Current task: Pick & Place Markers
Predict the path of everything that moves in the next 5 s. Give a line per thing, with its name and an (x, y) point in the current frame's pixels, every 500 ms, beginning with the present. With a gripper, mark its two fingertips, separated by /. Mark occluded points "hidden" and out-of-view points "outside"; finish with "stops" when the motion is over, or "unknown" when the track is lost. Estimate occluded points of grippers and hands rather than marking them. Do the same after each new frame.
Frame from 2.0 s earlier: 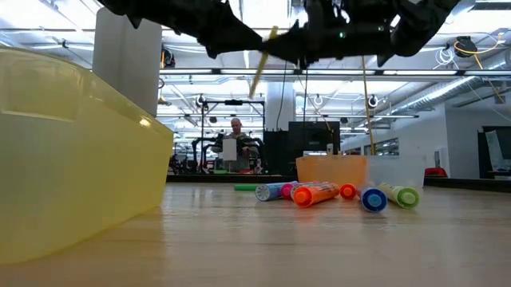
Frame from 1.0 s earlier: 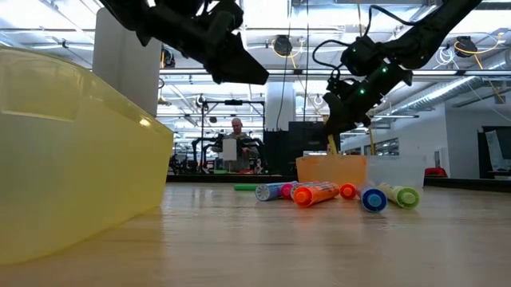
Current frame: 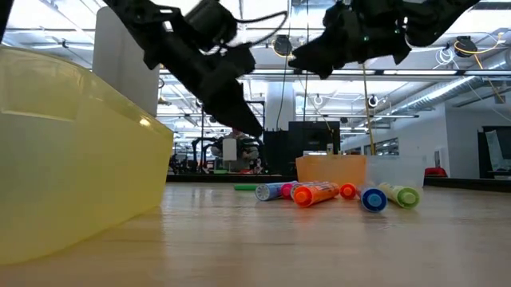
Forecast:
thin green marker: (260, 187) (260, 187) (259, 188) (249, 154) (262, 76) (262, 56) (303, 84) (453, 168) (489, 188) stops
robot's left gripper: (260, 136)/(262, 133) (267, 185)/(269, 191) (253, 199)/(253, 199) (253, 145)/(253, 145) (263, 67)/(263, 66) (258, 59)/(258, 58) (258, 58)/(258, 58) (259, 57)/(259, 56) (258, 66)/(258, 64) (257, 70)/(257, 70) (258, 66)/(258, 65)
robot's right gripper: (299, 52)/(297, 61) (302, 55)/(297, 64) (309, 69)/(304, 79) (317, 101)/(318, 105) (316, 108)/(318, 112) (291, 47)/(291, 55) (270, 35)/(270, 47) (273, 52)/(273, 53) (385, 104)/(392, 105) (457, 171)/(471, 168) (468, 176)/(484, 173)

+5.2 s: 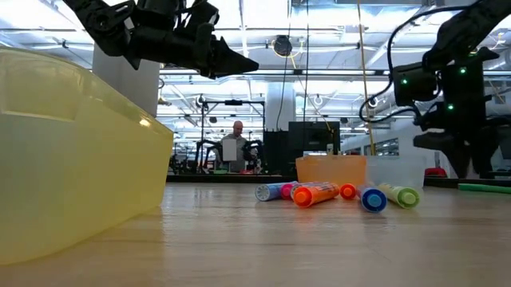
thin green marker: (492, 188) (487, 189) (466, 188) (415, 162) (342, 118) hidden hidden hidden hidden hidden hidden
robot's left gripper: (258, 66)/(258, 65) (257, 67)/(257, 67) (257, 70)/(257, 70) (256, 71)/(257, 71) (256, 74)/(256, 73) (255, 77)/(255, 77) (251, 41)/(251, 40) (218, 32)/(218, 30) (217, 38)/(217, 31) stops
robot's right gripper: (466, 167)/(481, 163) (486, 192)/(502, 187) (481, 195)/(485, 194) (406, 166)/(407, 167) (326, 89)/(327, 90) (325, 126)/(330, 128) (318, 48)/(316, 65) outside outside outside outside

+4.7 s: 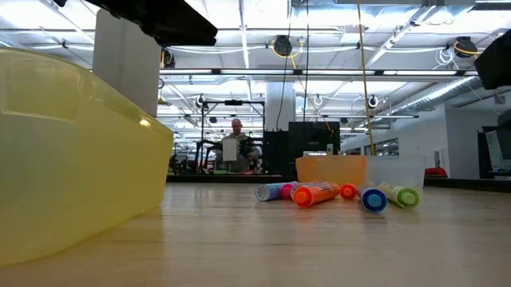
grey marker with black cap: hidden hidden (508, 199) (438, 116) (379, 56) (328, 11) (325, 4) (322, 6) (301, 5) (216, 28) (47, 21)
robot's left gripper: (216, 41)/(217, 32) (216, 41)/(217, 32) (216, 42)/(217, 32) (220, 36)/(221, 23) (267, 6)/outside outside (322, 5)/outside outside outside (237, 26)/(239, 23) (96, 56)/(100, 51)
robot's right gripper: outside outside outside (482, 135)/(481, 136) (363, 39)/(363, 40) (330, 28)/(330, 29) (323, 10)/(323, 11) (320, 17)/(320, 18) (322, 28)/(320, 35) (340, 23)/(343, 28) (362, 13)/(364, 17)

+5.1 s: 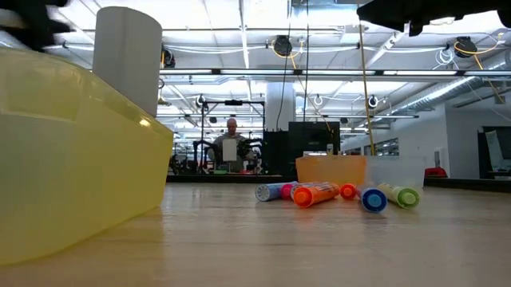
robot's left gripper: (47, 55)/(52, 49) outside outside (15, 81)/(26, 72) outside (253, 9)/(251, 0) (247, 20)/(245, 12) (246, 22)/(244, 14) (246, 25)/(244, 17) (245, 31)/(243, 23) (244, 36)/(242, 27)
robot's right gripper: (362, 12)/(364, 16) (361, 12)/(364, 16) (361, 17)/(363, 21) (361, 17)/(363, 22) outside (447, 46)/(430, 56) outside outside outside outside outside

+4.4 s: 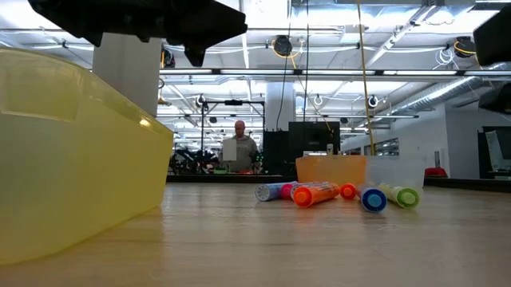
grey marker with black cap: hidden hidden (508, 205) (453, 120) (349, 15) (328, 4) (327, 3) (327, 2) hidden hidden (125, 8)
robot's left gripper: (246, 27)/(244, 18) (244, 35)/(242, 27) (243, 41)/(241, 33) (244, 31)/(242, 25) (264, 33)/(268, 22) outside outside outside outside outside outside
robot's right gripper: outside outside outside (437, 115)/(434, 115) (337, 12)/(336, 12) outside outside outside outside outside/(320, 1) outside/(319, 2)

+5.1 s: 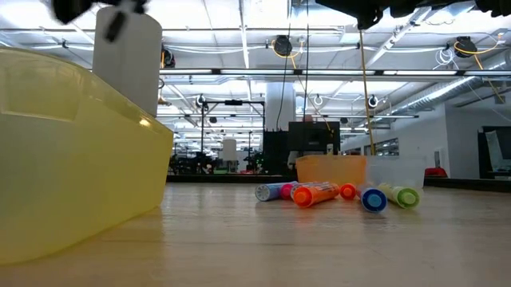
grey marker with yellow cap: hidden hidden hidden hidden hidden hidden hidden hidden (448, 133) (358, 17) (332, 6)
robot's left gripper: (147, 8)/(148, 3) outside outside (77, 25)/outside outside outside outside outside outside outside outside
robot's right gripper: outside outside outside outside outside outside/(478, 93) outside outside (437, 123)/(434, 123) (345, 10)/(344, 11) outside

